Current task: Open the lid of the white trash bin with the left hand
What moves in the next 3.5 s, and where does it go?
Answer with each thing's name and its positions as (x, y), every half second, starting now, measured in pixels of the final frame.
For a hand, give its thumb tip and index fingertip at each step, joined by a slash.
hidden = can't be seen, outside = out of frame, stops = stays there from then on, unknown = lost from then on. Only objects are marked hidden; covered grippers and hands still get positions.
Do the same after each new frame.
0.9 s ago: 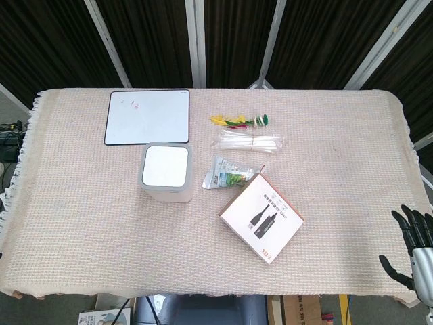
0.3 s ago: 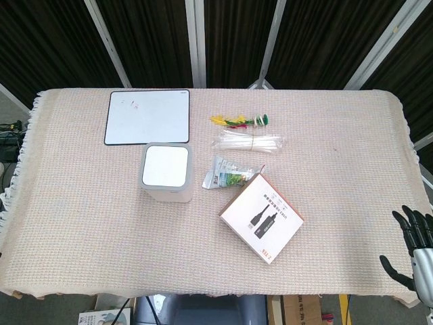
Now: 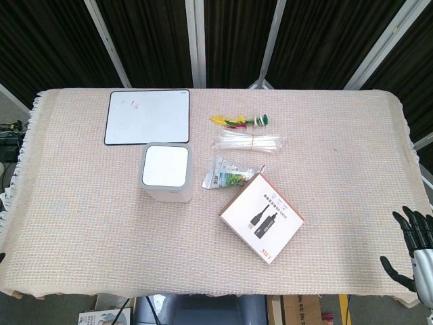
left robot hand: (4, 255)/(0, 214) (22, 225)/(16, 182) (80, 177)/(92, 152) (114, 182)/(127, 162) (138, 186)/(151, 171) (145, 190)/(156, 176) (147, 191)/(158, 175) (147, 190)/(160, 169)
right robot hand: (382, 257)/(394, 213) (383, 257)/(395, 213) (375, 259)/(384, 214) (374, 257)/(383, 213) (375, 257)/(384, 213) (379, 257)/(389, 213) stops

